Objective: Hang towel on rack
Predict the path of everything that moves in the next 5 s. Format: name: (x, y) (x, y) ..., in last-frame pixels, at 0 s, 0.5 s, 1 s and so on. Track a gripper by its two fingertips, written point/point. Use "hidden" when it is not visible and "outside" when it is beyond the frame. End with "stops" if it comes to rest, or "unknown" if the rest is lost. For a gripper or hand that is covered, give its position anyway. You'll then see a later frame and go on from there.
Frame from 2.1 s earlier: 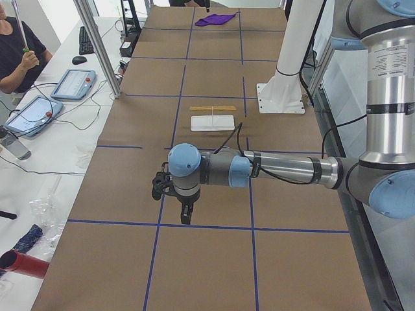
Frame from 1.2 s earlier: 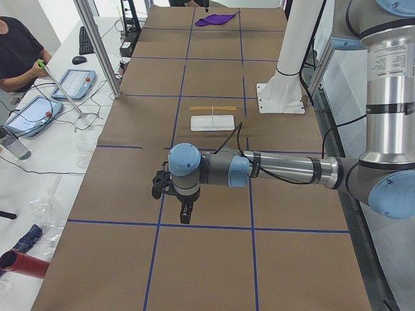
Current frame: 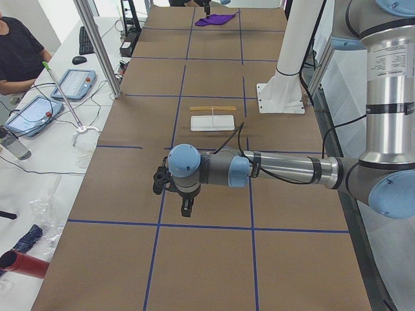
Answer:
purple towel: (215, 19) (215, 19) (215, 19) (215, 19) (215, 19) (215, 19) (214, 18) (213, 17) (212, 18) (212, 28) (212, 42)
robot's left gripper: (189, 211)/(193, 188) (189, 208)/(194, 185) (190, 207)/(194, 184) (190, 207)/(194, 184) (190, 207)/(194, 184) (190, 207)/(194, 184) (190, 207)/(194, 184) (190, 206)/(194, 183) (184, 197)/(188, 174) (162, 167)/(165, 145) (159, 120)/(158, 102)
robot's right gripper: (207, 17)/(205, 11) (202, 21)/(200, 15) (215, 21)/(213, 15) (221, 22)/(220, 17) (223, 24)/(221, 19) (222, 23)/(221, 21) (217, 20)/(217, 20) (215, 1)/(215, 1) outside (203, 1)/(203, 1) (206, 19)/(206, 18)

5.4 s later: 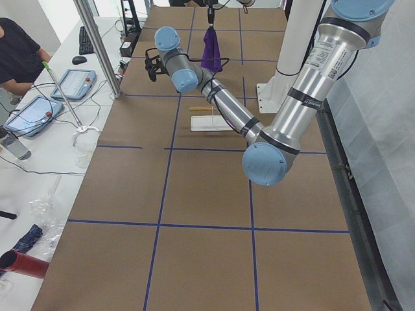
purple towel: (211, 53) (211, 60) (211, 64) (212, 65) (212, 66) (213, 66) (213, 66) (212, 74) (211, 85) (210, 95) (209, 100)
robot's left gripper: (177, 92)/(172, 75) (198, 70)/(188, 55) (205, 59)/(194, 46) (208, 55)/(198, 43) (212, 53)/(204, 44) (211, 50)/(207, 45) (210, 47)/(209, 47) (211, 51)/(211, 50) (210, 66)/(210, 65) (202, 85)/(202, 85) (202, 106)/(202, 106)
robot's right gripper: (210, 30)/(210, 30) (212, 38)/(212, 38) (213, 42)/(213, 42) (214, 42)/(214, 42) (214, 42)/(214, 42) (214, 42)/(214, 42) (214, 41)/(214, 41) (214, 33)/(215, 32) (208, 27)/(210, 24) stops

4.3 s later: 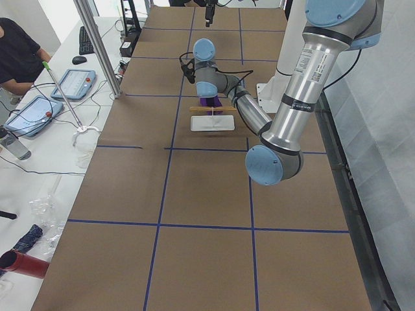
purple towel: (210, 93) (209, 98) (208, 103) (207, 108) (206, 112) (205, 115) stops
robot's left gripper: (205, 77)/(204, 76) (202, 97)/(201, 97) (203, 115)/(203, 114) (202, 123)/(201, 122) (202, 138)/(197, 128) (196, 149)/(193, 132) (175, 181)/(182, 163) (163, 207)/(174, 187) (170, 210)/(177, 188) (172, 210)/(179, 188) (177, 208)/(184, 185)
robot's right gripper: (206, 27)/(209, 24) (205, 28)/(208, 24) (205, 27)/(208, 24) (205, 27)/(208, 23) (204, 26)/(207, 22) (200, 23)/(203, 18) (198, 12)/(198, 6) (199, 5)/outside (202, 3)/outside stops

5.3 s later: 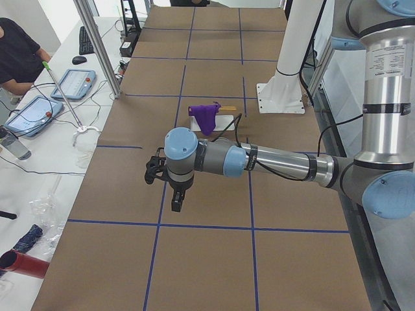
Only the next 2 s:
robot's left gripper: (178, 208)/(184, 185) (180, 209)/(184, 187) (186, 209)/(189, 186) stops

